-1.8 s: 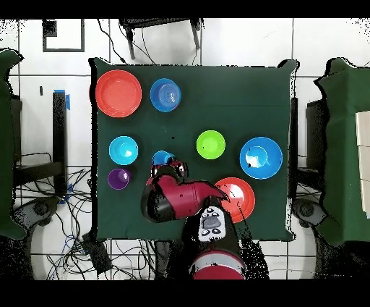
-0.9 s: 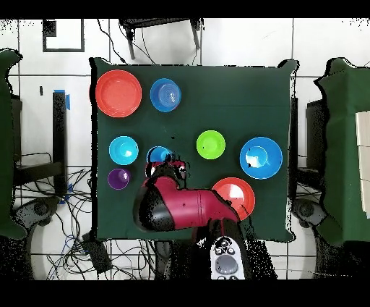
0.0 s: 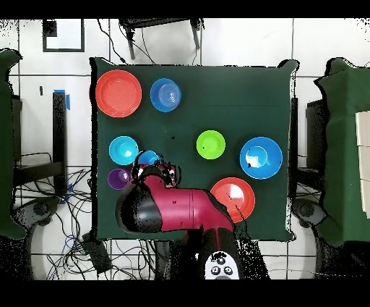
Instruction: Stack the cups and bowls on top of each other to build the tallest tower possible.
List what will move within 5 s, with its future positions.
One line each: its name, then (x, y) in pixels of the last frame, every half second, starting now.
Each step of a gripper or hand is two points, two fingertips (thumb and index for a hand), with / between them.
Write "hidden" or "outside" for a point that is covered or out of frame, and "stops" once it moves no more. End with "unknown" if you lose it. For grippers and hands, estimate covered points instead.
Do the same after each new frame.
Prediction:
small blue cup: (149, 163) (149, 166) (148, 167) (150, 165) (151, 157) (151, 151) (149, 148) (150, 145) (151, 140) (153, 137) (153, 134)
gripper: (160, 160)/(160, 160) (160, 165)/(160, 165) (160, 166)/(160, 166) (161, 164)/(161, 164) (162, 156)/(162, 156) (161, 150)/(161, 150) (160, 147)/(160, 147) (160, 145)/(160, 145) (162, 139)/(162, 139) (164, 136)/(164, 136) (165, 134)/(165, 134)

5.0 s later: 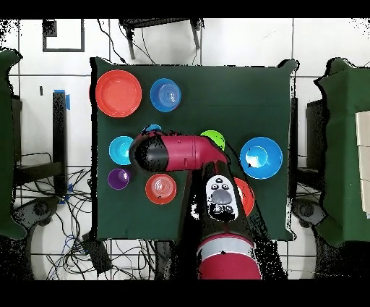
small blue cup: (153, 134) (152, 130) (152, 124) (149, 107) (147, 96) (149, 99) (151, 101) (156, 96) (160, 91) stops
gripper: (165, 134)/(165, 134) (163, 130)/(163, 130) (164, 123)/(164, 123) (161, 108)/(161, 108) (160, 94)/(160, 94) (161, 98)/(161, 98) (163, 101)/(163, 101) (167, 94)/(167, 94) (175, 87)/(175, 87) stops

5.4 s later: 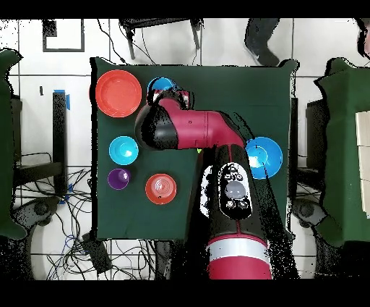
small blue cup: (161, 90) (160, 87) (159, 84) (158, 82) (159, 86) (159, 90) (158, 92) (158, 92) (159, 90) (161, 87) (160, 87)
human hand: (369, 47)/(366, 56) (369, 90)/(365, 100) (368, 110)/(364, 120) (369, 112)/(367, 119) (369, 114)/(364, 118) outside outside outside outside outside outside
gripper: (175, 87)/(175, 87) (174, 87)/(174, 87) (173, 82)/(173, 82) (172, 79)/(172, 79) (172, 85)/(172, 85) (171, 89)/(171, 89) (170, 91)/(170, 91) (169, 91)/(169, 91) (172, 88)/(172, 88) (172, 85)/(172, 85) (172, 85)/(172, 85)

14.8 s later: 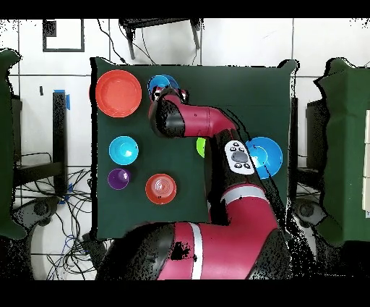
small blue cup: (159, 86) (154, 91) (149, 93) (153, 93) (158, 92) (160, 89) (163, 85) stops
gripper: (170, 86)/(170, 86) (162, 92)/(162, 92) (159, 91)/(159, 91) (164, 92)/(164, 92) (169, 93)/(169, 93) (171, 90)/(171, 90) (174, 86)/(174, 86) stops

